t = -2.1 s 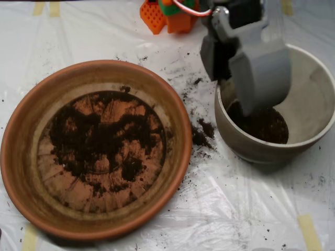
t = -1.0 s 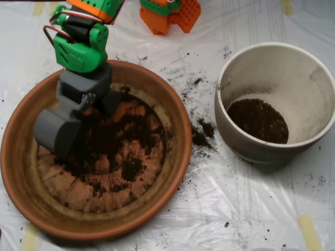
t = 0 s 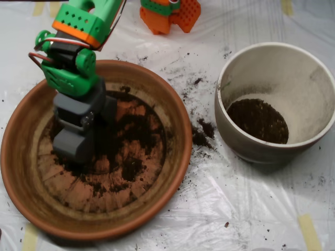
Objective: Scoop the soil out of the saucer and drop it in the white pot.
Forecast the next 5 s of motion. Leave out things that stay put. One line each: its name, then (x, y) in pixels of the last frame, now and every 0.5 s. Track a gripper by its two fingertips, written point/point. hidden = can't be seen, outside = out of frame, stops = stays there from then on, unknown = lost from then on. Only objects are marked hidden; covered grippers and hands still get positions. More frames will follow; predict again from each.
gripper: (94, 132)/(77, 155) (77, 142)/(69, 152) (75, 153)/(74, 154) (79, 151)/(79, 152) (148, 98)/(148, 98) (242, 62)/(243, 62) (241, 78)/(265, 87) (155, 93)/(149, 107) (84, 115)/(62, 135) (97, 112)/(78, 131) (87, 113)/(63, 134)

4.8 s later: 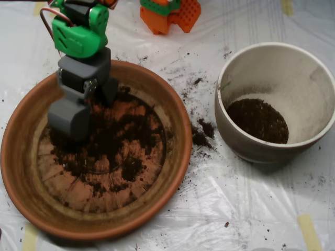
scoop of dark soil: (71, 127) (71, 127) (71, 127) (81, 124) hidden hidden hidden (256, 119) stops
gripper: (91, 112)/(70, 132) (75, 121)/(47, 142) (60, 131)/(45, 142) (73, 128)/(69, 131) (96, 123)/(96, 123) (154, 94)/(154, 94) (242, 61)/(243, 61) (262, 60)/(323, 57) (237, 38)/(244, 35) (210, 28)/(210, 28) (183, 62)/(183, 62)

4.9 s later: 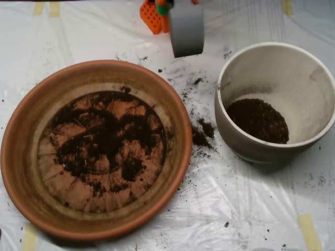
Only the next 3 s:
gripper: (187, 51)/(187, 51) (189, 89)/(189, 89) (205, 86)/(205, 86) stops

